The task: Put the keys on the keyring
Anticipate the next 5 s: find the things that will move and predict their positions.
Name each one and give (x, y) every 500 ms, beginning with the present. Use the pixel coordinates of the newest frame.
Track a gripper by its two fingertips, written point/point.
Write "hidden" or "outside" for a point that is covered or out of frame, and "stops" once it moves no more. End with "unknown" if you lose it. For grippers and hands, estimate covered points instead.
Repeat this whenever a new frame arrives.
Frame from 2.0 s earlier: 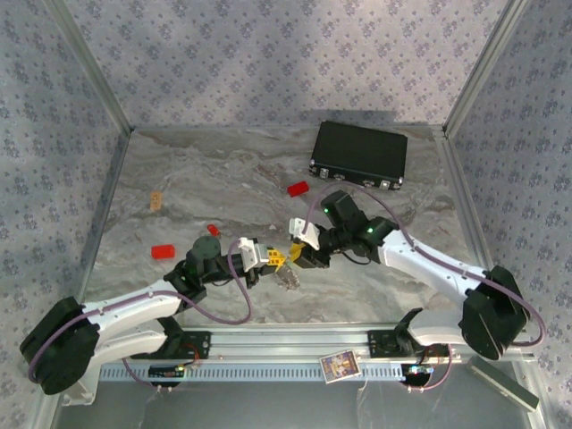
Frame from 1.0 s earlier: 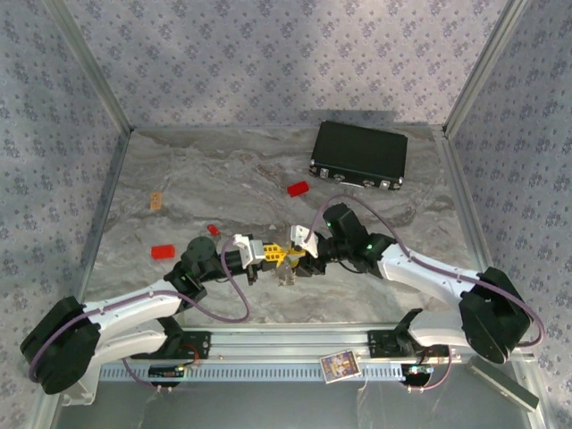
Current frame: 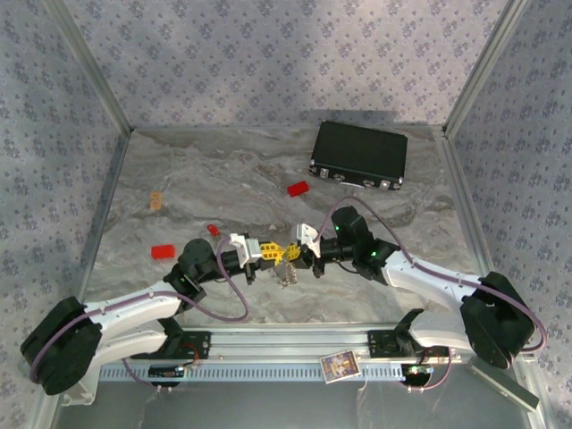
large metal keyring plate: (285, 269) (289, 268) (292, 267) (294, 263) (281, 256) (267, 262) (264, 265) (267, 263) stops
robot's left gripper: (284, 251)/(284, 251) (282, 254)/(282, 254) (281, 250)/(283, 257) (267, 233)/(276, 252) (202, 207)/(225, 218) (186, 205)/(211, 212) (190, 206)/(214, 210) (194, 209)/(220, 212) (203, 212)/(229, 213) (222, 223)/(247, 223) (193, 231)/(216, 221)
robot's right gripper: (283, 258)/(283, 257) (292, 252)/(292, 251) (295, 252)/(295, 251) (302, 244)/(302, 244) (265, 234)/(265, 233) (279, 255)/(279, 255) (300, 261)/(300, 261) (315, 257)/(315, 252) (314, 239)/(319, 226) (291, 233)/(300, 227) (259, 237)/(267, 232)

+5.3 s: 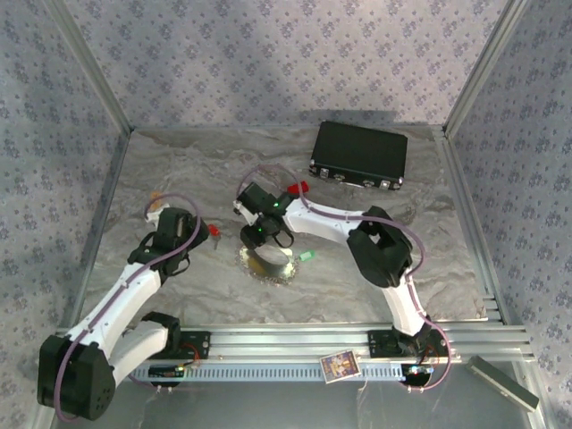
large metal keyring plate: (268, 262) (268, 262) (268, 262) (268, 261) (266, 257) (265, 253) (261, 226) (281, 227) (285, 245) (276, 248) (278, 247)
key with green tag: (305, 257) (305, 257) (305, 257) (305, 257) (304, 257) (303, 257) (273, 241) hidden (275, 251) (273, 243) (274, 241)
robot's left gripper: (176, 241)/(198, 226) (174, 245)/(196, 230) (174, 245)/(195, 230) (174, 245)/(195, 230) (174, 245)/(195, 230) (173, 241)/(194, 227) (177, 220)/(197, 213) (193, 213)/(212, 215) (249, 230)/(259, 242) (267, 237)/(273, 246) (270, 239)/(275, 247)
robot's right gripper: (249, 241)/(257, 235) (245, 242)/(252, 237) (248, 240)/(251, 238) (248, 241)/(250, 239) (248, 241)/(248, 240) (252, 233)/(252, 233) (256, 211)/(256, 211) (275, 212)/(275, 212) (278, 228)/(278, 228) (280, 233)/(280, 232) (278, 234)/(278, 234)

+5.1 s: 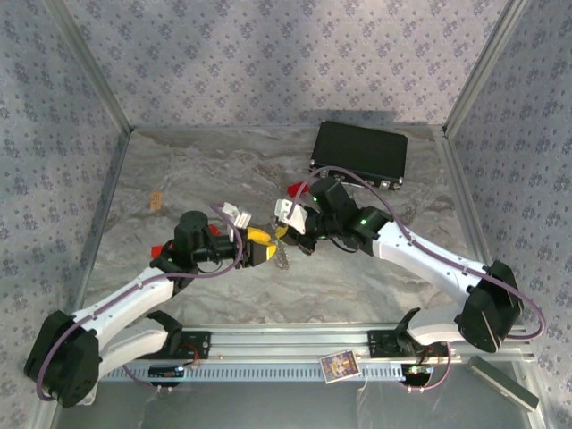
large metal keyring plate: (279, 247) (282, 248) (279, 245) (277, 244) (274, 242) (273, 245) (274, 250) (275, 256) stops
robot's left gripper: (270, 238)/(275, 247) (272, 241)/(277, 249) (272, 243)/(276, 249) (276, 248)/(279, 255) (269, 244)/(274, 257) (251, 229)/(261, 239) (261, 236)/(266, 244) (267, 242)/(270, 249) (269, 245)/(271, 251) (271, 249)/(271, 249) (271, 250)/(271, 250)
robot's right gripper: (278, 234)/(278, 234) (274, 233)/(274, 233) (272, 234)/(272, 233) (270, 230)/(270, 230) (271, 228)/(271, 228) (272, 230)/(272, 230) (273, 236)/(273, 236) (273, 242)/(273, 242) (271, 244)/(271, 244) (271, 247)/(271, 246) (284, 230)/(289, 214)

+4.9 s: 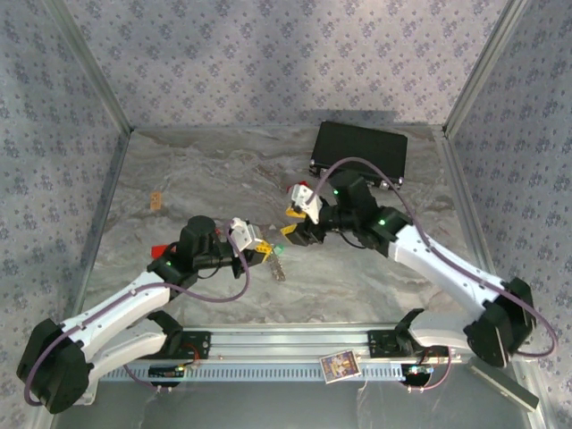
large metal keyring plate: (274, 260) (273, 252) (264, 243) (255, 233) (253, 241) (260, 247) (261, 248) (261, 249) (264, 253) stops
key with green tag: (278, 249) (273, 244) (257, 243) (241, 242) (248, 263) (255, 273) (254, 267) (255, 265) (258, 272) (258, 276) (256, 277)
robot's left gripper: (271, 249)/(271, 249) (269, 241)/(270, 242) (262, 217)/(262, 217) (247, 215)/(247, 215) (253, 225)/(253, 225) (263, 237)/(263, 237) (264, 241)/(264, 241) (265, 242)/(265, 242) (266, 242)/(266, 242) (247, 244)/(261, 212) (207, 206)/(239, 207)
robot's right gripper: (282, 231)/(287, 215) (273, 261)/(274, 251) (260, 255)/(261, 248) (256, 248)/(258, 242) (260, 245)/(263, 239) (259, 248)/(262, 240) (269, 255)/(272, 246) (267, 250)/(271, 240) (263, 242)/(265, 239) stops

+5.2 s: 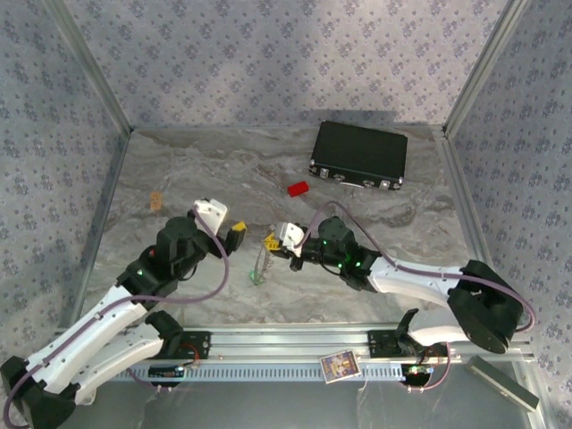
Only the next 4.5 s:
large metal keyring plate: (264, 257) (268, 261) (273, 263) (274, 265) (273, 266) (273, 266) (274, 267) (267, 260) (245, 240) (224, 221)
key with green tag: (255, 278) (257, 281) (267, 288) (270, 291) (267, 289) (265, 288) (272, 290) (276, 290) hidden hidden
robot's left gripper: (216, 209)/(241, 223) (238, 228)/(246, 243) (262, 243)/(265, 253) (268, 243)/(270, 252) (270, 247)/(271, 250) (269, 249)/(269, 249) (269, 248)/(269, 249) (270, 251)/(270, 251) (262, 240)/(262, 240) (216, 195)/(216, 195)
robot's right gripper: (266, 243)/(266, 242) (273, 248)/(273, 248) (276, 247)/(276, 247) (276, 248)/(276, 247) (274, 249)/(274, 248) (283, 248)/(284, 239) (282, 253)/(282, 245) (277, 253)/(277, 245) (284, 238)/(286, 228) (278, 236)/(282, 229)

